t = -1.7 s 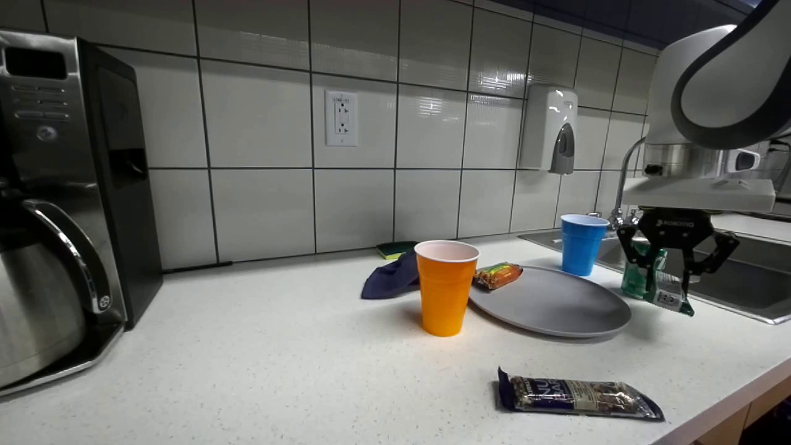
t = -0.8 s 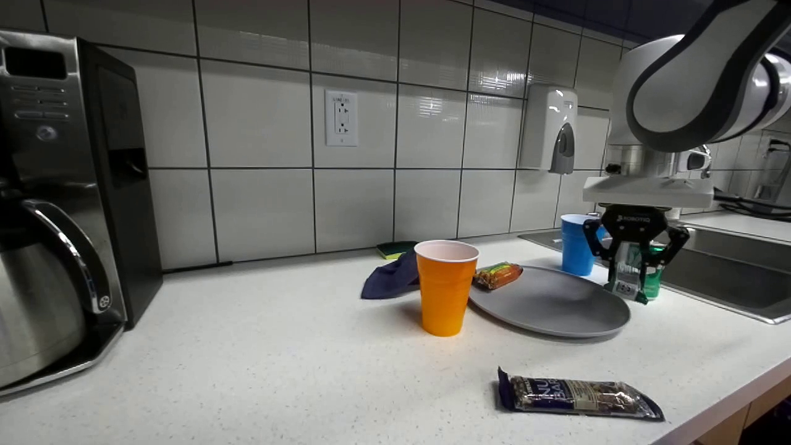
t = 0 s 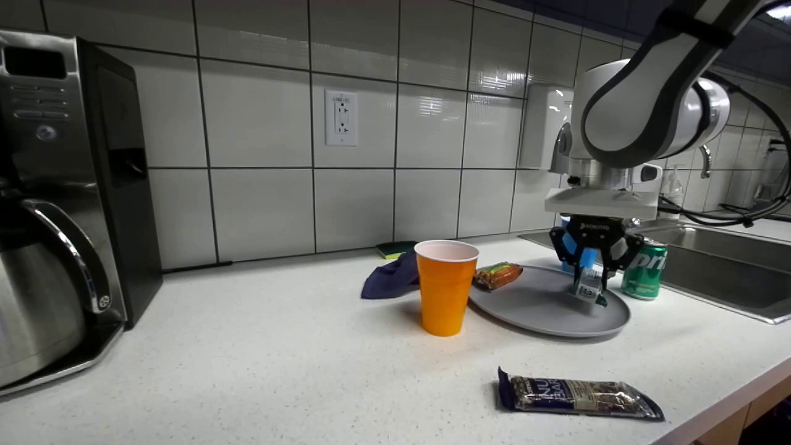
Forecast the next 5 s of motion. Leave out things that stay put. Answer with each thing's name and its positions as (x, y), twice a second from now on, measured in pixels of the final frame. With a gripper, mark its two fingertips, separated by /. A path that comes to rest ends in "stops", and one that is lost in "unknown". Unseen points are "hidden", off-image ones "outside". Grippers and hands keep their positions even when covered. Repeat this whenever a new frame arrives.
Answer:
gripper: (602, 288)/(578, 284) (607, 283)/(561, 275) (630, 269)/(570, 258) (650, 269)/(583, 259) (651, 270)/(584, 260) (647, 272)/(579, 261) (646, 280)/(577, 267) (641, 286)/(569, 270) (643, 303)/(566, 285) (638, 322)/(559, 299) (628, 352)/(546, 323)

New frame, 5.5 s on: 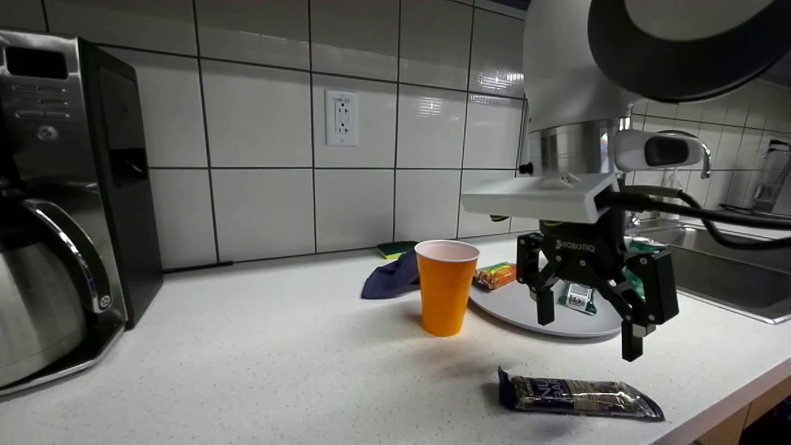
dark blue nut bar: (578, 396) (578, 396) (578, 396) (578, 396) (578, 396) (578, 396) (578, 397) (578, 399) (582, 380) (588, 345) (591, 309)
gripper: (627, 353)/(546, 323) (619, 369)/(540, 334) (601, 390)/(531, 345) (595, 398)/(534, 352) (596, 406)/(536, 359) (596, 410)/(538, 365) (577, 408)/(552, 388) (573, 408)/(553, 390) (578, 388)/(556, 372) (586, 350)/(565, 336) (589, 312)/(573, 302)

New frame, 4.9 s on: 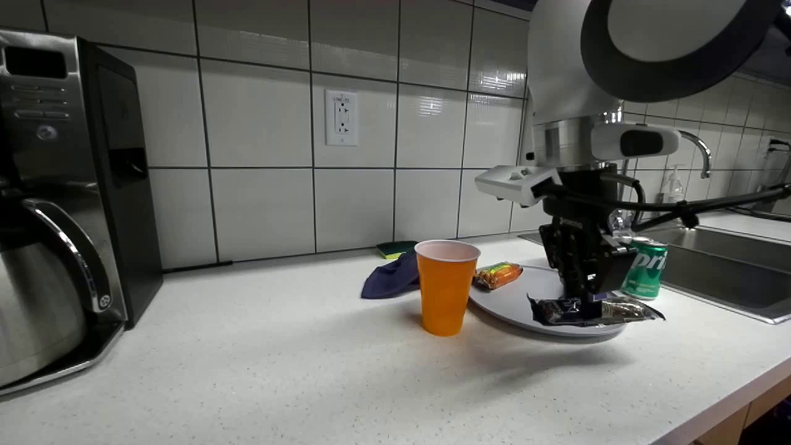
dark blue nut bar: (592, 311) (585, 292) (577, 297) (564, 299) (560, 315) stops
gripper: (589, 317)/(573, 306) (580, 295)/(567, 287) (574, 301)/(563, 293) (564, 303)/(553, 295) (556, 311)/(540, 300) (570, 310)/(531, 289) (612, 289)/(555, 275) (646, 269)/(571, 260) (687, 256)/(598, 253) (704, 246)/(615, 245) (707, 245)/(622, 242)

